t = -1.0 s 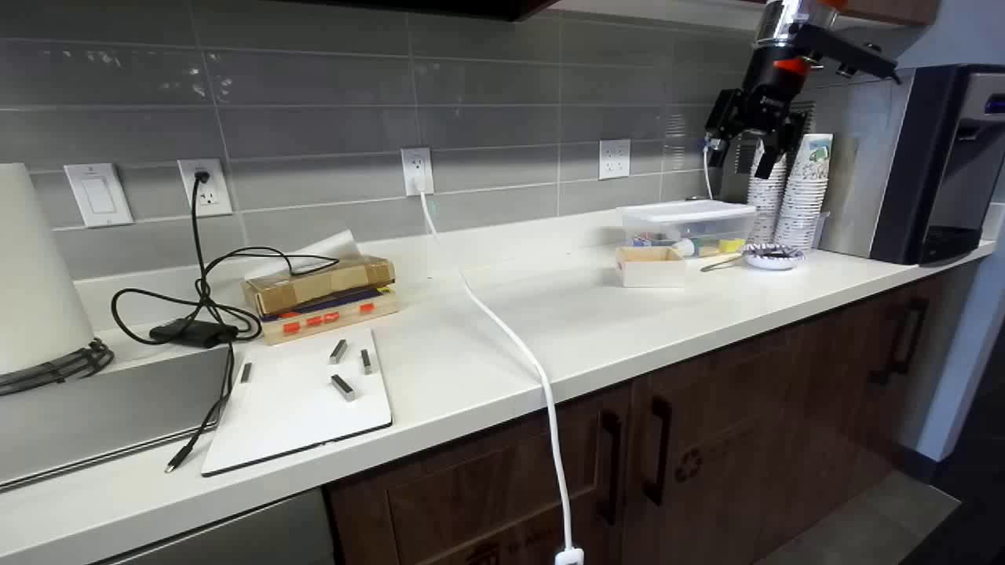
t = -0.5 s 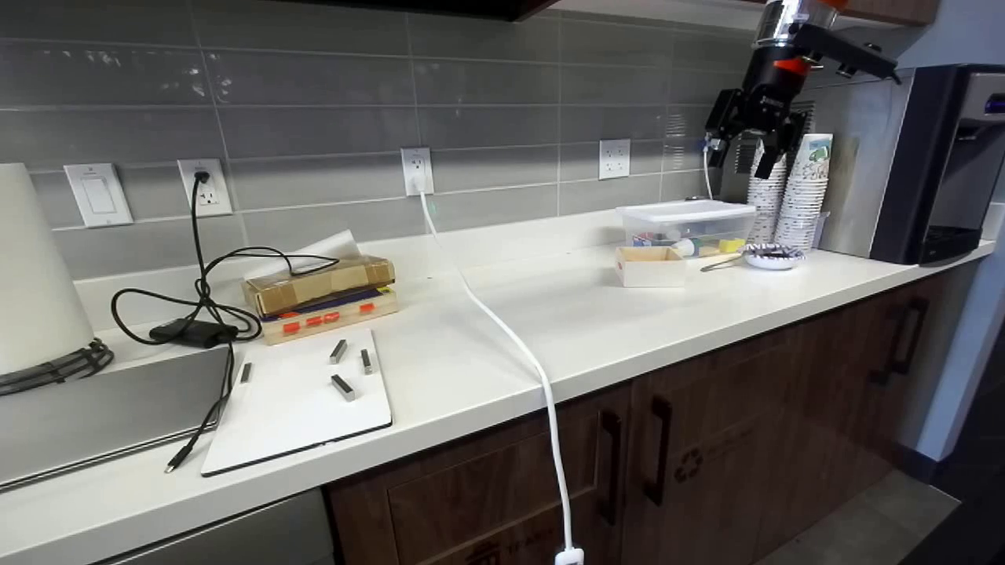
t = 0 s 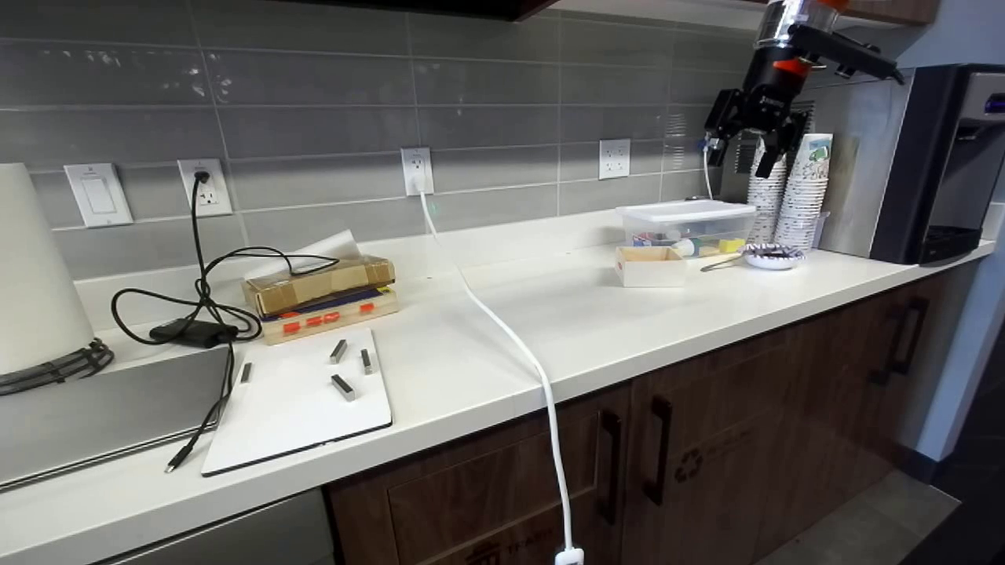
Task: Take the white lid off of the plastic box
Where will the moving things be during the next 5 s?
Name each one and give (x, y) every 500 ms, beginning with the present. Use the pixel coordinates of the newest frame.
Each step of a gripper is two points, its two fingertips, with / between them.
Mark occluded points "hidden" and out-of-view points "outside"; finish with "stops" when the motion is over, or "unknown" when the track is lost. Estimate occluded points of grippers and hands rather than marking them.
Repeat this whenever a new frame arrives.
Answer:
gripper: (760, 177)/(716, 167) (752, 165)/(706, 149) (734, 156)/(696, 134) (720, 159)/(692, 136) (712, 180)/(690, 157) (711, 194)/(693, 172) (706, 205)/(690, 183) (708, 212)/(692, 190) stops

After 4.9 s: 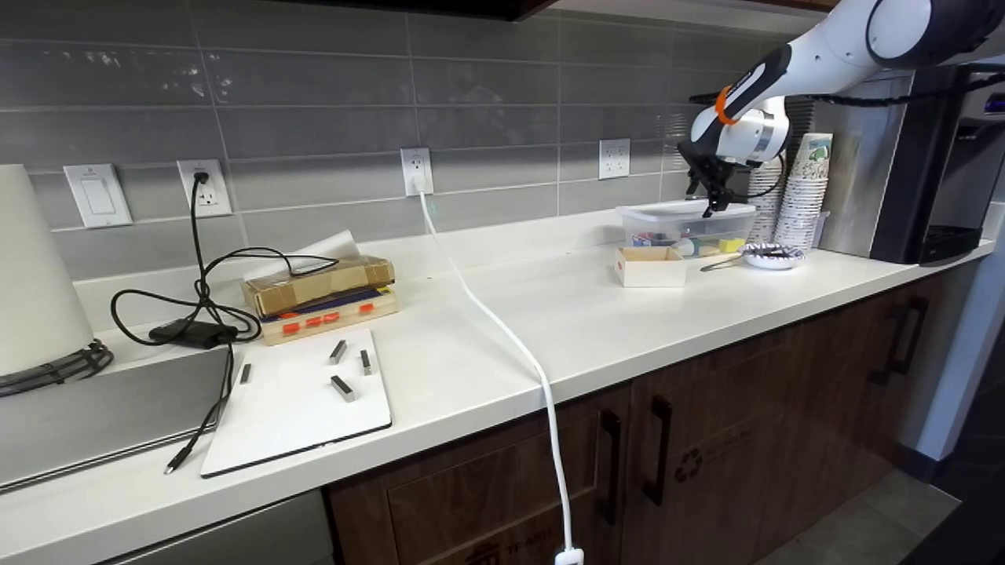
white plastic lid: (686, 209) (686, 209) (681, 209) (676, 201) (667, 193) (638, 183) (601, 184) (579, 204) (572, 219) (584, 245) (584, 252)
gripper: (706, 215)/(690, 194) (705, 220)/(689, 199) (700, 220)/(689, 204) (693, 210)/(689, 204) (681, 189)/(679, 186) (658, 173)/(656, 169) (629, 180)/(627, 175) (606, 196)/(603, 191) (595, 207)/(592, 202) (613, 231)/(610, 227) (621, 239)/(618, 235)

